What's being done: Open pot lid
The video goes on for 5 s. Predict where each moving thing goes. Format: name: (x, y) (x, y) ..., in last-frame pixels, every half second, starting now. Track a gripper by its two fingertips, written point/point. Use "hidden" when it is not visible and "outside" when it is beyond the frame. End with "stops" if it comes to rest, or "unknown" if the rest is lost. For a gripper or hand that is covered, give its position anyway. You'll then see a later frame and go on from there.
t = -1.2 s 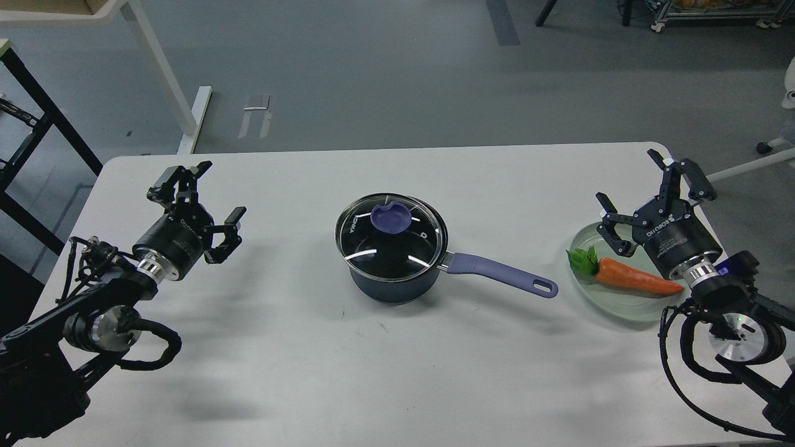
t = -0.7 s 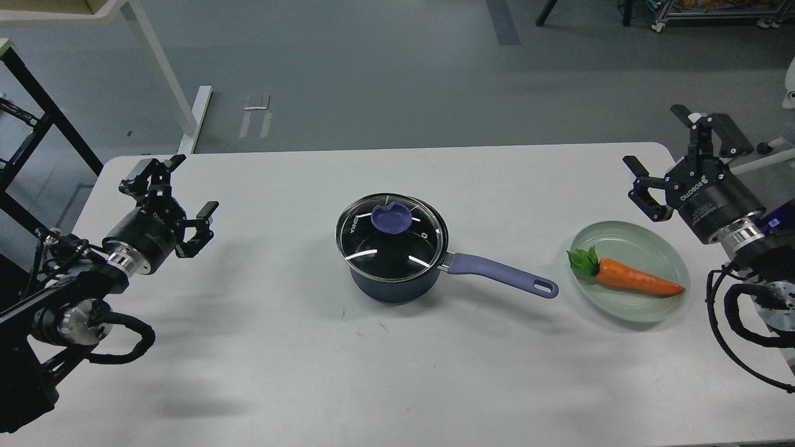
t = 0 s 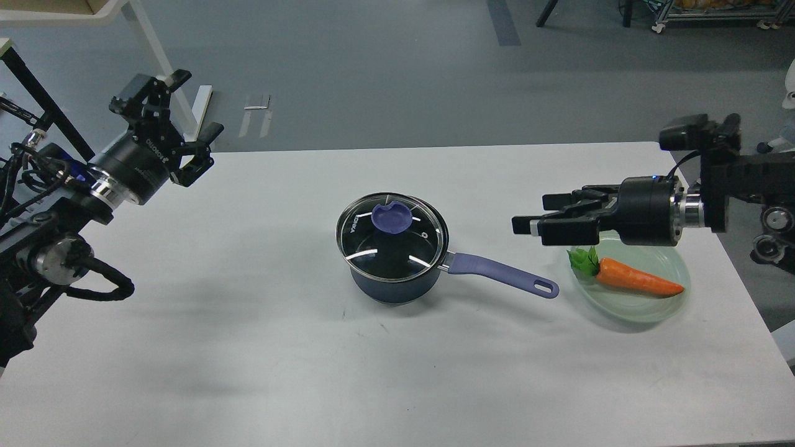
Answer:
glass lid with purple knob: (391, 236) (391, 236) (391, 236) (393, 235) (395, 235) (397, 235) (396, 235) (395, 236) (401, 235) (300, 227) (224, 241)
robot's left gripper: (187, 74)/(218, 124) (212, 51)/(239, 103) (253, 44)/(272, 96) (274, 56)/(287, 104) (366, 135)/(336, 126) (418, 222)/(396, 177) (410, 233)/(387, 191) (412, 236)/(398, 209) (414, 225)/(405, 207) (320, 172)/(309, 152) (226, 250)/(215, 231)
robot's right gripper: (516, 222)/(544, 203) (495, 290)/(511, 261) (490, 286)/(501, 265) (496, 286)/(502, 274) stops

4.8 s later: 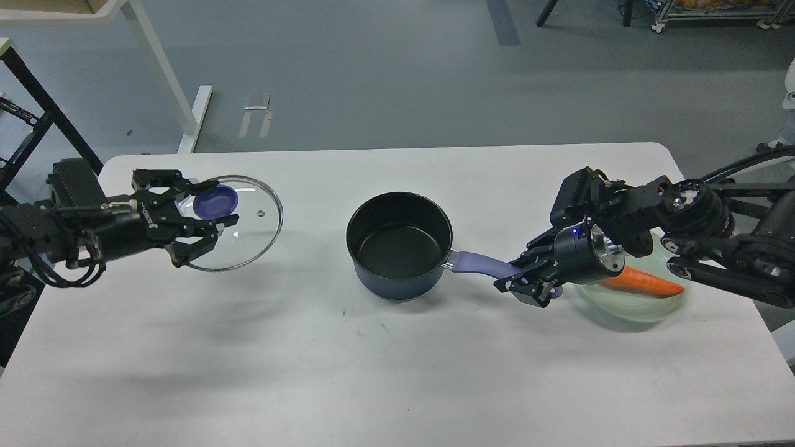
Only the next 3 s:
glass lid with purple knob: (229, 222) (214, 276) (211, 284) stops
robot's left gripper: (234, 224)/(223, 205) (222, 269)/(210, 251) (222, 285)/(197, 248) (234, 223)/(198, 200) (235, 173)/(198, 163) (190, 100)/(189, 143) (173, 105)/(203, 151)
robot's right gripper: (500, 286)/(505, 274) (499, 288)/(504, 275) (498, 289)/(504, 276) (497, 295)/(508, 269) (508, 276)/(530, 240) (581, 64)/(589, 103) (635, 98)/(602, 150)

